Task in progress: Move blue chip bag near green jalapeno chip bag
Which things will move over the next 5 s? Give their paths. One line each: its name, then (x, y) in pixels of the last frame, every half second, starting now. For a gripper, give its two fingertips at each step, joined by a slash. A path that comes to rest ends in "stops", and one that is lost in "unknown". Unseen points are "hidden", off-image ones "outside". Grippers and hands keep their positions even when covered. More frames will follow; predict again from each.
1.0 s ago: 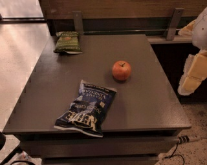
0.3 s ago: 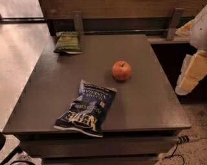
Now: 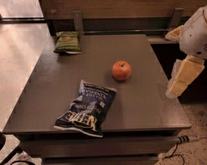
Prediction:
blue chip bag: (88, 109) (88, 109) (88, 109) (88, 109) (88, 109) (84, 107) (83, 106) (83, 105) (83, 105) (90, 90) (97, 74)
robot gripper: (166, 37)/(169, 96) (135, 49)/(143, 107) (114, 60)/(125, 116) (99, 67)/(114, 120) (85, 74)/(103, 125) (82, 85)/(95, 122) (82, 90)/(91, 118) (82, 93)/(89, 114) (82, 94)/(89, 112) (89, 78)/(96, 96) (96, 63)/(103, 80)

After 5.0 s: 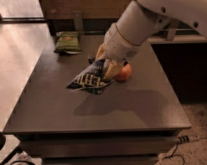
blue chip bag: (97, 74) (110, 55) (123, 36) (132, 20) (136, 12) (127, 18) (119, 24) (111, 29) (100, 34) (99, 35) (98, 37)
robot gripper: (96, 63)/(103, 80) (109, 44)/(115, 61) (121, 26)/(128, 43) (131, 11)/(137, 28) (135, 3)/(140, 20) (125, 10)/(130, 24) (118, 15)/(122, 29) (110, 22)/(114, 34) (100, 28)/(104, 40) (99, 29)/(103, 41) (97, 28)/(102, 40)

